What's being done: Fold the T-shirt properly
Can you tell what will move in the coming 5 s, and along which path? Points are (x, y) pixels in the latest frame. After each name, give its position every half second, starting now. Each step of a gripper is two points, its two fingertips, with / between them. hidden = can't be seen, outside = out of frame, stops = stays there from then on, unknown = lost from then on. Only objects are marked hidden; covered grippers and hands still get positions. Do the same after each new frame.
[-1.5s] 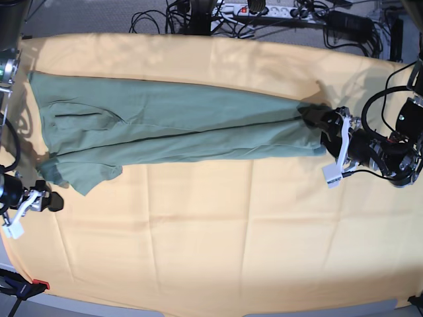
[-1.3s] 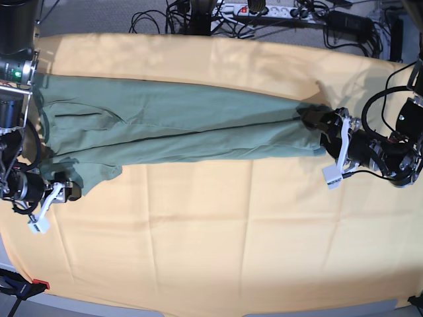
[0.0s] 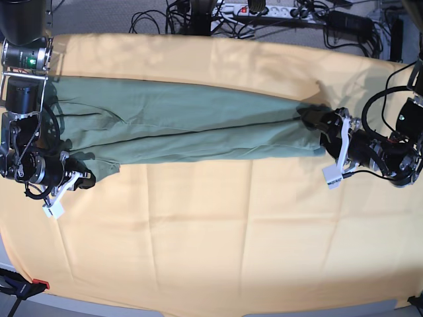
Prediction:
robot's left gripper: (310, 134)/(303, 119) (310, 134)/(304, 119) (310, 134)/(304, 119) (317, 140)/(310, 124) (358, 205)/(348, 193) (396, 190)/(386, 184) (405, 170)/(395, 166) (392, 151)/(382, 149) (376, 146)/(365, 146) (348, 138)/(337, 138) (334, 137)/(323, 137)
robot's right gripper: (99, 183)/(97, 183) (105, 182)/(104, 182) (95, 150)/(94, 151) (73, 148)/(61, 158) (39, 180)/(38, 180) (65, 158)/(65, 159) (78, 132)/(78, 132) (80, 129)/(79, 129) stops

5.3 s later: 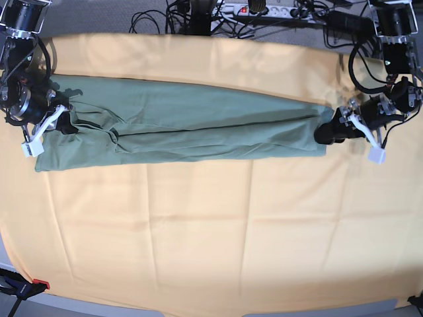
green T-shirt: (165, 124) (165, 124) (165, 124) (165, 124) (163, 124) (149, 122) (137, 122) (130, 122) stops
robot's left gripper: (330, 140)/(319, 140) (319, 139)/(311, 136) (300, 134)/(292, 130) (306, 143)/(304, 143) (298, 144)/(297, 143) (243, 143)/(242, 142) (191, 143)/(190, 141) (175, 143)/(165, 128) (166, 148)/(155, 133) (191, 168)/(191, 168) (226, 176)/(226, 175)
robot's right gripper: (81, 129)/(80, 129) (81, 129)/(80, 129) (81, 129)/(80, 129) (81, 128)/(80, 128) (81, 128)/(80, 128) (81, 128)/(80, 128) (81, 127)/(80, 127) (81, 127)/(80, 127) (81, 125)/(80, 125) (81, 125)/(80, 125) (53, 152)/(41, 153)

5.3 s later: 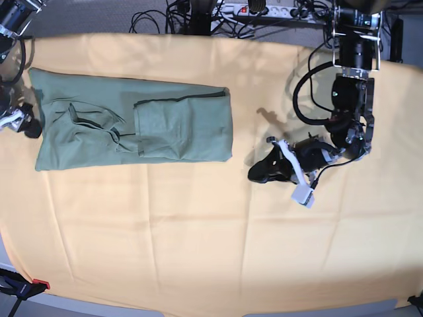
green T-shirt: (130, 122) (130, 122) (117, 123) (103, 125) (98, 125) (120, 123) (133, 125) (140, 124) (151, 119) (155, 117) (155, 117)
robot's left gripper: (253, 179)/(253, 179) (297, 180)/(297, 180) (297, 181)/(296, 181) (297, 179)/(296, 179) (296, 179)/(296, 179) (296, 178)/(296, 178) (295, 179)/(294, 179) (295, 178)/(295, 177) (295, 176)/(295, 176) (274, 173)/(274, 173) (200, 111)/(200, 111)
robot's right gripper: (36, 141)/(23, 136) (51, 127)/(44, 120) (76, 118)/(72, 117) (50, 127)/(48, 127) (36, 142)/(33, 143) (110, 126)/(107, 128) (147, 130)/(144, 133) (190, 121)/(168, 145) (181, 135)/(170, 147) (126, 173)/(125, 173) (107, 182)/(106, 183)

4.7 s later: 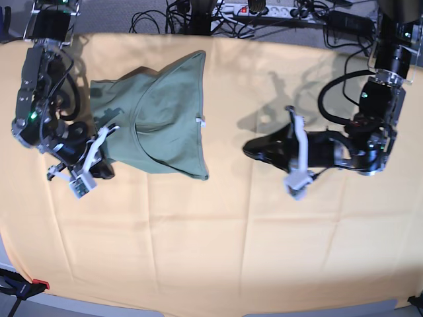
green T-shirt: (155, 117) (155, 117) (155, 117) (155, 117) (155, 118) (155, 118) (155, 118) (154, 119) (150, 123) (148, 133) (152, 133)
robot's left gripper: (244, 148)/(244, 148) (175, 92)/(175, 92) (161, 76)/(161, 76) (168, 90)/(168, 89) (175, 130)/(175, 129) (156, 110)/(156, 110) (149, 84)/(149, 83) (156, 70)/(157, 69) (160, 107)/(160, 107) (172, 161)/(172, 161) (182, 213)/(182, 213)
robot's right gripper: (113, 181)/(113, 182) (102, 176)/(102, 177) (108, 181)/(107, 182) (116, 165)/(115, 165) (107, 165)/(106, 165) (104, 175)/(104, 175) (113, 179)/(113, 179) (121, 168)/(120, 169) (118, 158)/(117, 159) (110, 131)/(109, 132) (86, 148)/(86, 148)

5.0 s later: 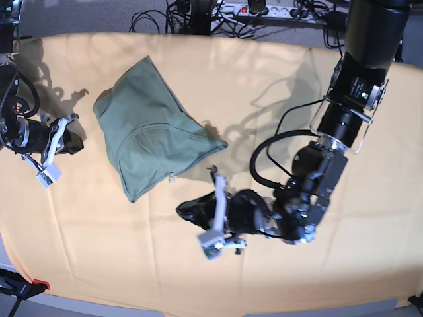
green T-shirt: (152, 133) (152, 133) (152, 125) (151, 125) (151, 125) (153, 120) (152, 116) stops
robot's left gripper: (182, 213)/(182, 213) (220, 210)/(220, 210) (228, 193)/(228, 193) (227, 187)/(227, 187) (226, 186)/(226, 186) (226, 186)/(226, 186) (226, 186)/(226, 186) (225, 173)/(225, 172) (224, 166)/(224, 166) (223, 167)/(223, 166) (236, 152)/(236, 152)
robot's right gripper: (86, 148)/(86, 148) (102, 142)/(102, 143) (106, 112)/(106, 113) (88, 108)/(87, 108) (89, 146)/(88, 146) (117, 103)/(117, 104) (104, 97)/(104, 97) (106, 98)/(106, 98) (109, 80)/(109, 80) (94, 106)/(93, 106) (52, 104)/(51, 104)

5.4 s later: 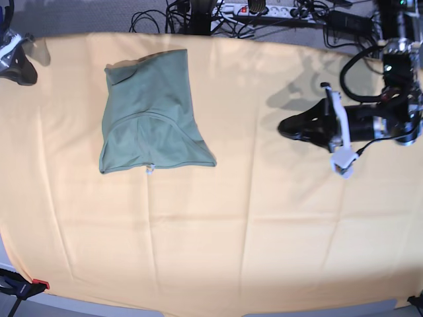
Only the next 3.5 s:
robot's left gripper: (286, 131)/(286, 130) (335, 60)/(335, 60) outside outside outside outside (286, 4)/(286, 4) (262, 21)/(262, 21)
robot's right gripper: (32, 84)/(31, 84) (21, 21)/(20, 21) outside outside outside outside (131, 2)/(130, 3) (156, 13)/(156, 13)

